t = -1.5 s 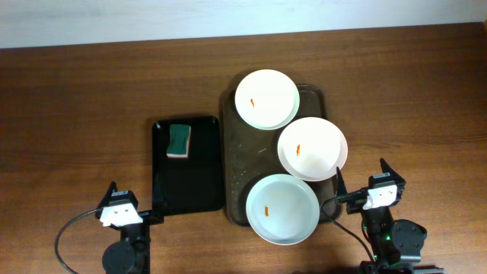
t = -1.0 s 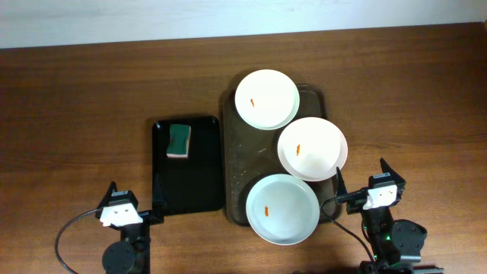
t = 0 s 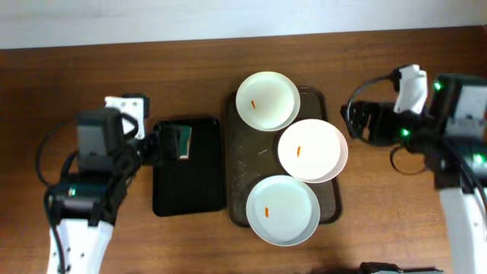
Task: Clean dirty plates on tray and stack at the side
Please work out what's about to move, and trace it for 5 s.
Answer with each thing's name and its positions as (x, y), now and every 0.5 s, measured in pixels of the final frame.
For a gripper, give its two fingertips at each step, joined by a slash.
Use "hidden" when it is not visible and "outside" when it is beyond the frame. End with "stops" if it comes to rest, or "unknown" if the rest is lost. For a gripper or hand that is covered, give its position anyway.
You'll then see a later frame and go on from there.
pale pink plate: (313, 149) (313, 149) (313, 149) (313, 149) (312, 146) (310, 148) (303, 148) (264, 136) (213, 123) (206, 119) (279, 118)
green and orange sponge: (179, 141) (181, 147) (183, 152) (221, 122) (301, 138) (299, 146) (261, 128) (161, 151) (161, 164) stops
robot's left gripper: (131, 128)/(174, 127) (167, 138)/(185, 137) (184, 144)/(184, 144) (220, 114)/(220, 114) (303, 133)/(303, 133) (292, 144)/(292, 144) (243, 116)/(243, 116) (166, 151)/(166, 151) (158, 161)/(158, 161) stops
robot's right gripper: (345, 109)/(384, 110) (301, 141)/(334, 140) (301, 142)/(333, 141) (343, 138)/(361, 145) (343, 156)/(344, 156) (341, 158)/(341, 158) (342, 160)/(342, 160) (282, 133)/(282, 133) (246, 110)/(246, 110) (237, 110)/(238, 110) (260, 118)/(260, 118)

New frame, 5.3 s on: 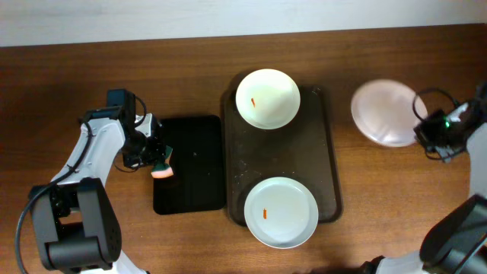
pale pink plate: (388, 113) (383, 114) (378, 116) (377, 116) (386, 147) stops
cream plate: (268, 100) (268, 100) (268, 100) (268, 100) (268, 100) (268, 100) (271, 125) (274, 145) stops
green and orange sponge: (162, 163) (162, 163) (162, 162) (162, 162) (162, 162) (165, 159) (177, 157) (185, 155) (197, 142) (242, 135) (263, 147)
robot's left gripper: (159, 160)/(159, 160) (159, 159)/(159, 159) (159, 159)/(159, 159) (159, 160)/(159, 160) (159, 159)/(159, 159) (163, 156)/(163, 156) (163, 156)/(163, 156) (184, 154)/(184, 154) (181, 157)/(181, 157) (269, 126)/(269, 126) (256, 139)/(256, 139)
robot's right gripper: (415, 136)/(415, 136) (295, 102)/(313, 100) (390, 127)/(391, 127) (395, 146)/(396, 146) (397, 175)/(397, 175) (291, 93)/(303, 91) (302, 149)/(313, 150) (303, 141)/(313, 140) (302, 141)/(313, 140) (307, 143)/(308, 143) (307, 145)/(307, 145)

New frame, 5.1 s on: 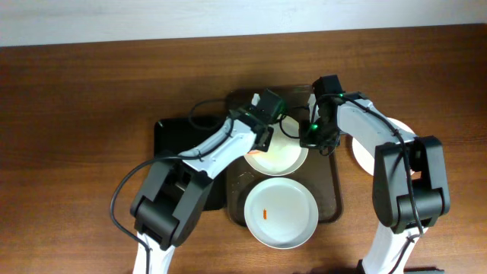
cream plate: (275, 145) (279, 146) (288, 142) (233, 142) (202, 142) (222, 144) (326, 143) (385, 145) stops
pale blue plate: (281, 212) (281, 212) (282, 214) (282, 214) (282, 214) (282, 214) (282, 214) (281, 204) (280, 178) (279, 162) (279, 162)
green and orange sponge: (258, 145) (184, 129) (180, 160) (171, 156) (168, 155) (168, 155) (168, 155) (168, 155) (168, 155) (171, 151) (185, 134)
small black tray: (189, 165) (189, 165) (189, 165) (182, 160) stops
robot's left gripper: (248, 134)/(248, 134) (186, 121)/(186, 121) (178, 154)/(178, 154) (165, 149)/(165, 149) (164, 149)/(164, 149) (164, 149)/(164, 149) (165, 149)/(165, 149) (165, 149)/(165, 149) (165, 149)/(165, 149) (166, 149)/(166, 149) (175, 154)/(175, 154)
robot's right gripper: (306, 146)/(306, 146) (305, 148)/(314, 148) (319, 136)/(319, 136) (248, 129)/(248, 129) (233, 133)/(233, 132) (226, 140)/(226, 139) (413, 140)/(413, 140) (325, 158)/(342, 161) (317, 167)/(317, 167) (311, 158)/(324, 157) (310, 158)/(323, 158)

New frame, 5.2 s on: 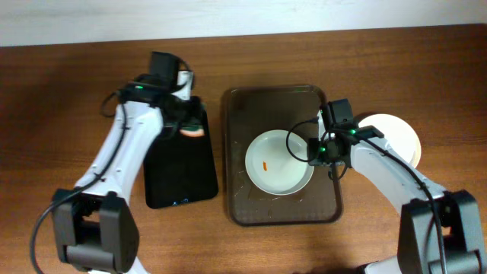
pale blue plate: (279, 162) (279, 161) (277, 161) (276, 161) (255, 153) (208, 149) (180, 144) (175, 130) (236, 107) (346, 129) (387, 145)
green and orange sponge: (192, 126) (262, 149) (264, 161) (213, 148) (160, 144) (150, 150) stops
robot's left gripper: (191, 116)/(191, 116) (275, 154)/(275, 154) (262, 156)/(262, 156) (221, 124)/(221, 124) (153, 142)/(153, 142) (111, 124)/(147, 110) (47, 134)/(89, 112) stops
robot's right gripper: (310, 155)/(323, 155) (311, 161)/(311, 161) (311, 161)/(311, 161) (309, 163)/(309, 163) (309, 157)/(310, 157) (235, 122)/(236, 122) (199, 127)/(199, 127) (199, 109)/(199, 109) (212, 115)/(212, 115) (435, 154)/(435, 154) (331, 141)/(364, 132)

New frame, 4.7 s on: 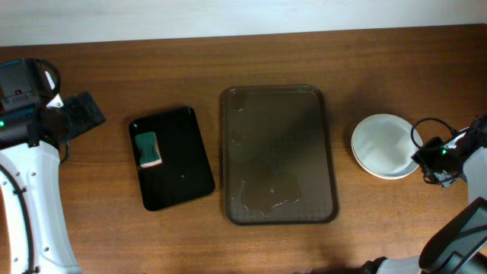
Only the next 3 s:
robot's left gripper: (46, 135)/(88, 112) (46, 135)/(88, 112) (46, 135)/(88, 112) (46, 125)/(94, 103) (103, 179)/(146, 171) (108, 183)/(150, 175) (108, 183)/(150, 175)
robot's right gripper: (412, 157)/(422, 168) (339, 150)/(380, 135) (330, 173)/(370, 160) stops

